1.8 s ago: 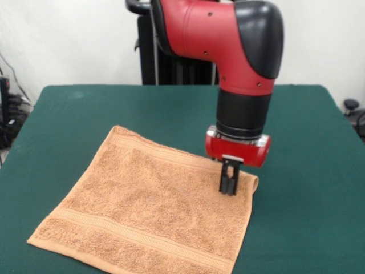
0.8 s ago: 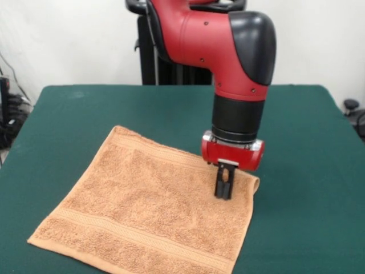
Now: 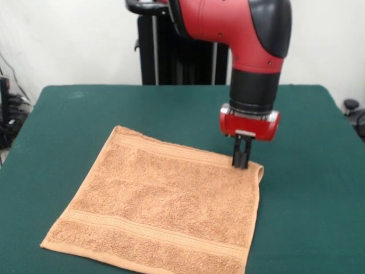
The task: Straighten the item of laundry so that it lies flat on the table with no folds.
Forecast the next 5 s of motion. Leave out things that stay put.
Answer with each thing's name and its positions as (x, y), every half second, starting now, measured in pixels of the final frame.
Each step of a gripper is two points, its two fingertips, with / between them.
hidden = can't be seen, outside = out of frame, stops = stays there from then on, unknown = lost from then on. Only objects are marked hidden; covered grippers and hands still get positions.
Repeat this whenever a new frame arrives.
orange towel: (161, 207) (161, 207) (161, 207) (161, 207) (161, 207) (160, 207) (159, 207) (159, 207) (159, 207) (158, 206) (146, 203)
gripper: (243, 163)/(243, 163) (250, 148)/(250, 148) (254, 148)/(254, 148) (266, 150)/(266, 150) (281, 161)/(281, 161) (266, 186)/(266, 186) (253, 198)/(253, 198) (253, 198)/(253, 198) (252, 198)/(252, 198) (251, 195)/(251, 195) (202, 178)/(202, 178)

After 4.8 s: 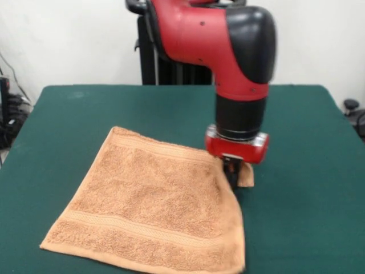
orange towel: (154, 204) (133, 200) (121, 197) (122, 197) (124, 196) (126, 192) stops
gripper: (233, 188)/(233, 188) (179, 171)/(179, 171) (169, 167)/(169, 167) (169, 168)/(169, 168) (180, 159)/(180, 159) (191, 139)/(191, 139) (193, 137)/(193, 137) (193, 138)/(193, 138) (198, 137)/(198, 137) (204, 122)/(204, 122) (191, 102)/(191, 102)

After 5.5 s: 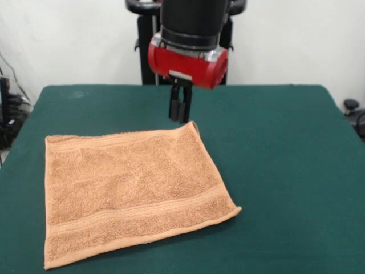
orange towel: (128, 190) (128, 190) (128, 190) (130, 201) (133, 214) (149, 223) (159, 229) stops
gripper: (179, 122)/(179, 122) (173, 178)/(173, 178) (162, 207)/(162, 207) (155, 227)/(155, 227) (163, 249)/(163, 249) (197, 267)/(197, 267) (198, 260)/(198, 260) (161, 226)/(161, 226) (121, 196)/(121, 196) (102, 171)/(102, 171) (106, 157)/(106, 157)

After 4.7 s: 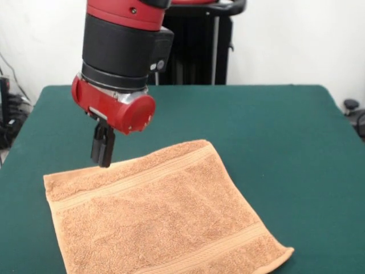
gripper: (99, 167)/(99, 167) (112, 156)/(112, 156) (130, 161)/(130, 161) (147, 163)/(147, 163) (157, 164)/(157, 164) (150, 156)/(150, 156) (152, 155)/(152, 155) (168, 153)/(168, 153) (184, 152)/(184, 152) (184, 154)/(184, 154) (184, 162)/(184, 162)

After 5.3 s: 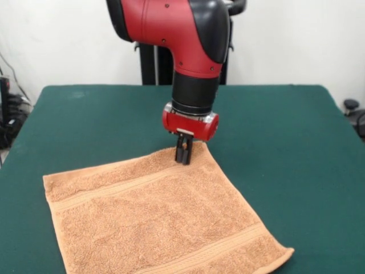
orange towel: (159, 229) (159, 229) (159, 229) (159, 229) (158, 228) (155, 215) (150, 192) (150, 186) (150, 186) (153, 173) (156, 162)
gripper: (184, 163)/(184, 163) (183, 163)/(183, 163) (183, 161)/(183, 161) (183, 160)/(183, 160) (183, 160)/(183, 160) (177, 151)/(177, 151) (164, 132)/(164, 132) (162, 127)/(162, 127) (163, 127)/(163, 127) (165, 119)/(165, 119) (170, 107)/(170, 107)

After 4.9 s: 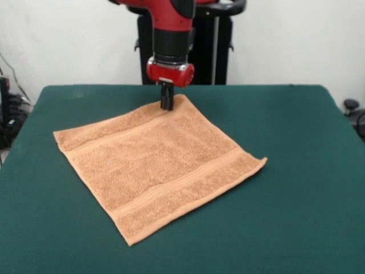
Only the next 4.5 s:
gripper: (169, 108)/(169, 108) (179, 106)/(179, 106) (182, 109)/(182, 109) (182, 110)/(182, 110) stops

